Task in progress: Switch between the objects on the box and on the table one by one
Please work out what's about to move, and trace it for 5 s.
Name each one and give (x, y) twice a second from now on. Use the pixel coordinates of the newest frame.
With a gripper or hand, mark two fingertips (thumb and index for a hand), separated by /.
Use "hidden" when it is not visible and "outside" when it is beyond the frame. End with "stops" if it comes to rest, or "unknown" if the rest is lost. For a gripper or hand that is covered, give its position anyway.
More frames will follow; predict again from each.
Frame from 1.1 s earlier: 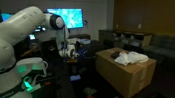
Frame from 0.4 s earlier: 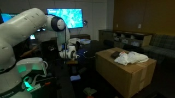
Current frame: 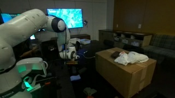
dark rectangular block: (74, 70) (74, 70) (74, 70) (74, 68) (75, 64) (79, 58) (86, 53) (94, 49) (100, 49) (103, 52) (104, 52)
human hand on the left: (36, 47)/(38, 48) (36, 46)/(38, 47) (35, 44)/(37, 44) (33, 40)/(35, 41) (33, 36)/(35, 37) (33, 32)/(35, 33) (39, 30)/(42, 31) (47, 31)/(49, 32) (51, 33)/(53, 34) (51, 33)/(53, 34) outside
human hand on the right: outside outside outside (33, 54)/(34, 55) (34, 53)/(35, 55) (35, 53)/(36, 55) (39, 52)/(40, 54) (43, 52)/(44, 54) (45, 51)/(46, 53) stops
gripper: (77, 70)/(71, 70) (76, 70)/(72, 70) (76, 70)/(72, 70) (76, 68)/(72, 68) (78, 64)/(74, 64) (82, 59)/(78, 59) (88, 53)/(84, 54) (97, 48)/(93, 49) (103, 50)/(99, 50) (106, 52)/(103, 52) (109, 51)/(103, 51)

